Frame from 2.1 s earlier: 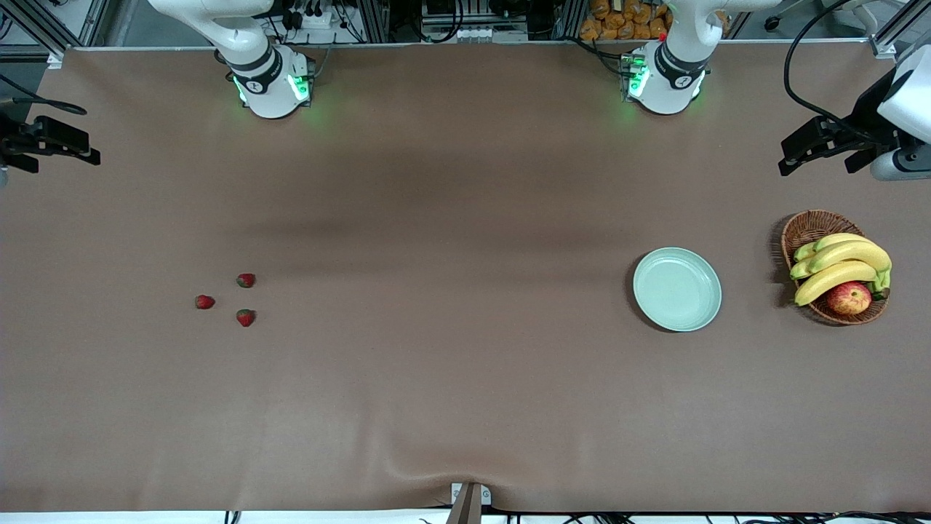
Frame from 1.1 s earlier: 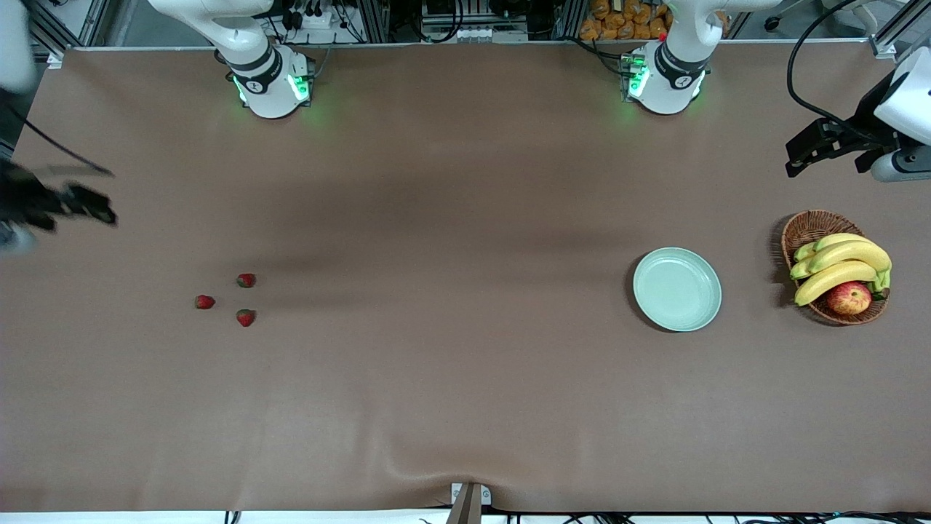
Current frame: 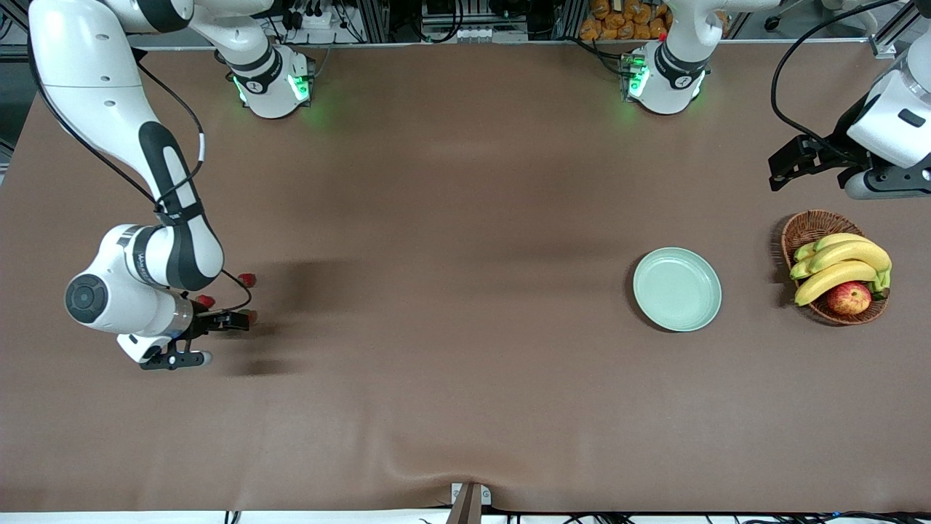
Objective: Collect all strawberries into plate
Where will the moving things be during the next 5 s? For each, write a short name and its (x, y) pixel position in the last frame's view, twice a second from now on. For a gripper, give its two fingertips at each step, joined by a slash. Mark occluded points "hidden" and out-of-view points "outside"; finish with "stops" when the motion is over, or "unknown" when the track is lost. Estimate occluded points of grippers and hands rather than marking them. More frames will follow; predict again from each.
red strawberry: (246, 317) (246, 317) (246, 317) (270, 315) (367, 308) (426, 296) (457, 290) (465, 290) (465, 290) hidden hidden
robot's left gripper: (774, 187)/(837, 183) (766, 193)/(828, 191) (763, 197)/(825, 195) (761, 197)/(823, 195) (763, 193)/(825, 191) (752, 197)/(811, 195) (720, 210)/(776, 210) (604, 250)/(654, 245) (479, 287)/(520, 280) (455, 296)/(492, 291) (451, 290)/(480, 287)
robot's right gripper: (210, 329)/(247, 326) (227, 323)/(261, 320) (238, 319)/(258, 317) (244, 325)/(256, 323) (355, 318)/(367, 318) (428, 293)/(440, 294) (463, 287)/(475, 289) (439, 300)/(469, 306) (331, 323)/(362, 332) (233, 307)/(272, 311) (217, 292)/(254, 294)

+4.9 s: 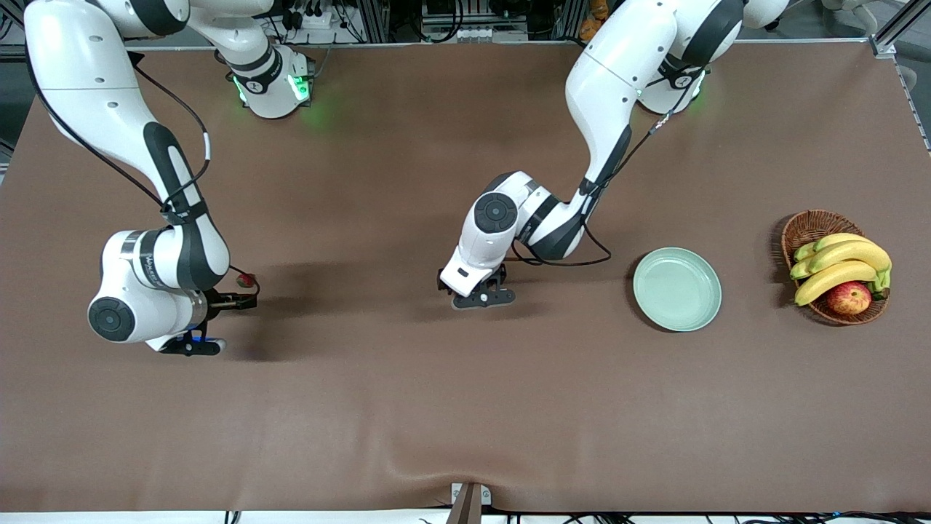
dark red strawberry: (246, 279) (246, 279) (250, 286) (265, 306) (390, 292) (472, 279) (491, 283) (493, 282) hidden hidden hidden
robot's left gripper: (450, 291)/(483, 287) (458, 291)/(471, 290) (513, 306)/(526, 303) (671, 284)/(685, 283) (673, 288)/(688, 286) (668, 288)/(707, 284) (565, 271)/(605, 262) (509, 273)/(546, 260) (478, 288)/(512, 272) stops
robot's right gripper: (216, 296)/(253, 297) (225, 281)/(260, 282) (238, 277)/(254, 278) (259, 301)/(271, 302) (398, 282)/(409, 286) (477, 274)/(487, 278) (490, 271)/(507, 279) (439, 294)/(464, 311) (266, 310)/(300, 325) (178, 309)/(217, 310) (179, 307)/(216, 306)

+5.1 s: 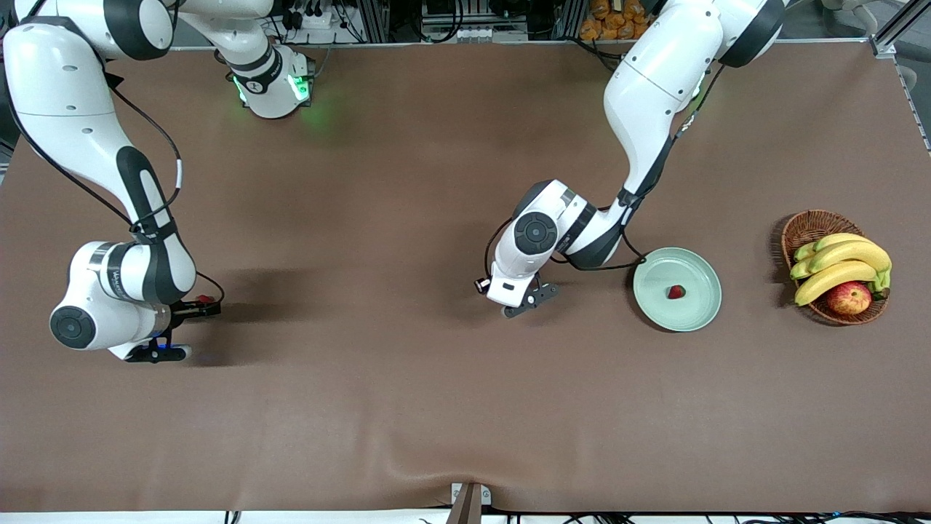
red strawberry: (205, 301) (207, 302) (225, 314) (388, 297) (480, 276) (486, 271) (486, 271) hidden hidden hidden hidden
robot's left gripper: (488, 289)/(506, 280) (501, 289)/(513, 282) (614, 291)/(629, 285) (667, 281)/(683, 276) (657, 289)/(696, 276) (586, 290)/(623, 275) (499, 286)/(531, 265) (474, 282)/(501, 259) (481, 275)/(493, 265) (494, 288)/(504, 280) (609, 290)/(621, 284)
robot's right gripper: (184, 306)/(218, 305) (197, 304)/(211, 303) (225, 319)/(238, 318) (392, 293)/(403, 295) (480, 278)/(490, 281) (464, 284)/(488, 292) (369, 303)/(397, 314) (234, 294)/(273, 301) (111, 240)/(159, 242) (34, 198)/(88, 198) (33, 198)/(89, 197)

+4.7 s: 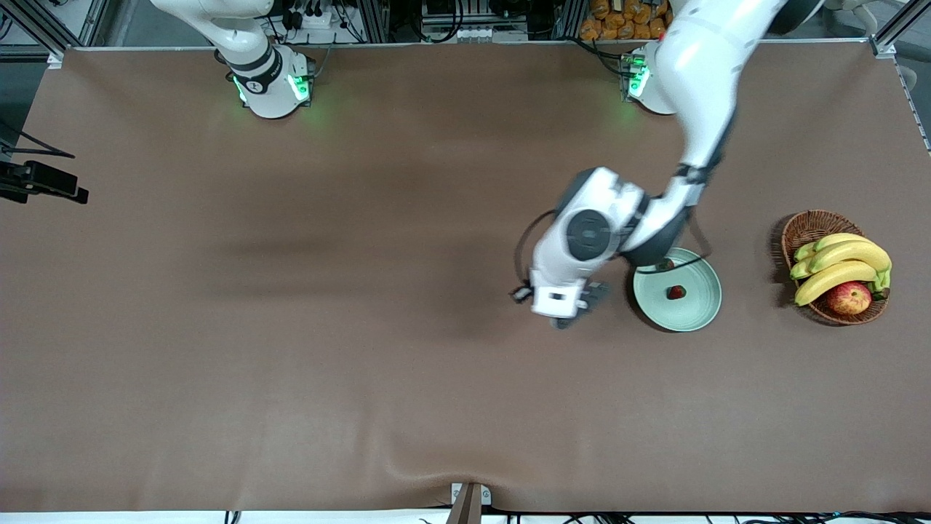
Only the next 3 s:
red strawberry: (675, 293) hidden hidden hidden hidden hidden (676, 319)
robot's left gripper: (524, 292)/(535, 284) (643, 284)/(656, 279) (667, 284)/(681, 279) (664, 291)/(704, 278) (698, 259)/(749, 249) (743, 214)/(805, 206) (769, 198)/(832, 191)
robot's right gripper: (32, 198)/(86, 198) (45, 201)/(102, 197) (57, 202)/(114, 196) (59, 190)/(116, 187) (59, 181)/(115, 178) stops

